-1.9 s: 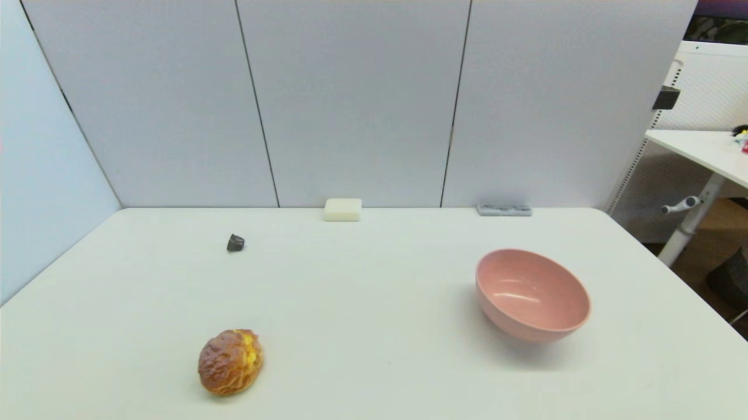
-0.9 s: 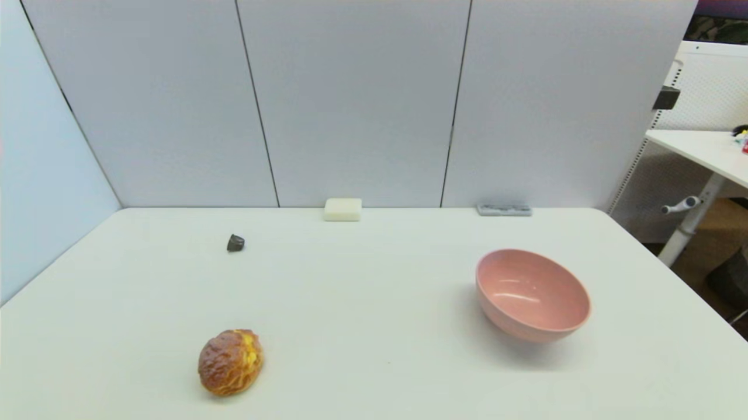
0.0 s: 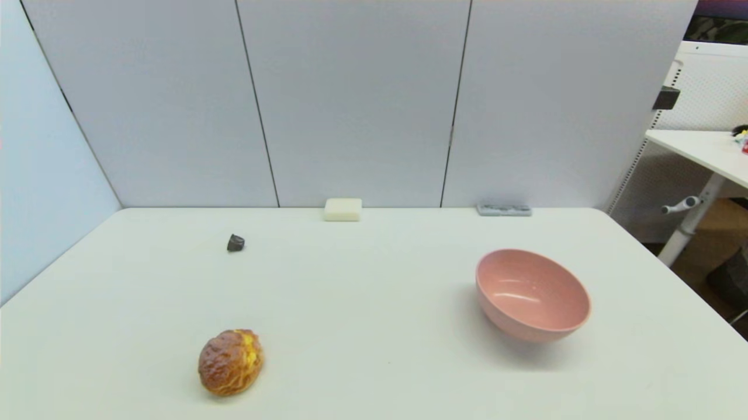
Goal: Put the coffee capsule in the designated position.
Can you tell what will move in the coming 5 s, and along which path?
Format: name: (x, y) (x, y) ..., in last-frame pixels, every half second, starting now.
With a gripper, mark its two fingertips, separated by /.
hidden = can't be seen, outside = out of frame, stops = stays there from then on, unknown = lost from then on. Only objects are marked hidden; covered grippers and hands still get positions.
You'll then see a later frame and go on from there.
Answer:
robot's left gripper: outside outside/(11, 215) (91, 154)/(165, 145) (157, 172)/(216, 175) (193, 214)/(242, 219) (203, 223)/(250, 228) (208, 230)/(253, 235) (208, 235)/(252, 242) (213, 236)/(255, 244) (226, 238)/(245, 242) (232, 238)/(241, 239)

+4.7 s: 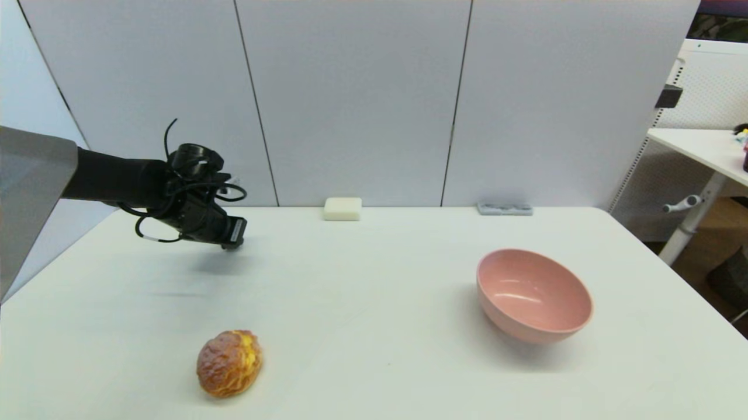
dark coffee capsule: (234, 243) (249, 224) hidden hidden hidden hidden hidden (436, 330) stops
robot's left gripper: (232, 240)/(240, 241) (247, 223)/(255, 225) (321, 219)/(330, 222) (386, 248)/(396, 255) (434, 288)/(445, 297) (454, 303)/(465, 312) (447, 302)/(461, 314) (433, 288)/(470, 318) (359, 256)/(406, 292) (170, 274)/(224, 310) outside/(83, 413)

